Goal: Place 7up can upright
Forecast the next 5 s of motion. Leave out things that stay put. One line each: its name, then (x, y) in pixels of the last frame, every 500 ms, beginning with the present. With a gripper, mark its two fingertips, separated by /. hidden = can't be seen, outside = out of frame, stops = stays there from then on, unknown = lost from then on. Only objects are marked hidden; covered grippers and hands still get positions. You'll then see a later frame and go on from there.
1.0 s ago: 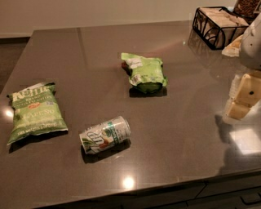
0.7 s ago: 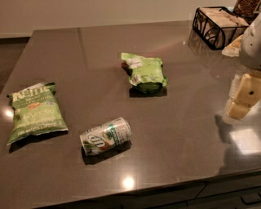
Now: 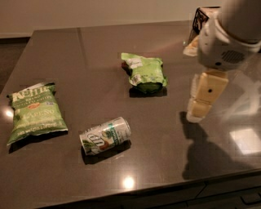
silver and green 7up can: (105, 136) (105, 136) (105, 136) (106, 137) (106, 137) (106, 137) (106, 136) (106, 134) (108, 130) (115, 113) (123, 103)
robot gripper: (193, 120)/(185, 52) (164, 128)/(154, 60) (146, 139)/(133, 70) (132, 151)/(118, 80) (123, 161)/(108, 91) (118, 167)/(102, 102) (113, 164)/(101, 113) (110, 150)/(103, 128) (111, 145)/(104, 122) (117, 125)/(112, 103) (122, 114)/(118, 92)

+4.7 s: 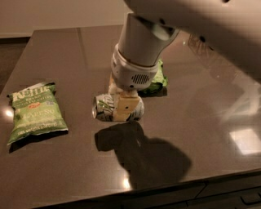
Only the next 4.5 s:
silver and green 7up can: (118, 108) (126, 100) (130, 97) (132, 98) (131, 102) (128, 108) (126, 114) (123, 116) (122, 118) (121, 118)
robot gripper: (119, 120)/(113, 98) (124, 112)/(121, 90) (127, 108)/(125, 87) (128, 107)/(127, 88) (127, 111)/(128, 91) (125, 117)/(126, 97) (122, 124)/(124, 102) (120, 126)/(122, 105) (118, 129)/(120, 107) (117, 129)/(120, 107)

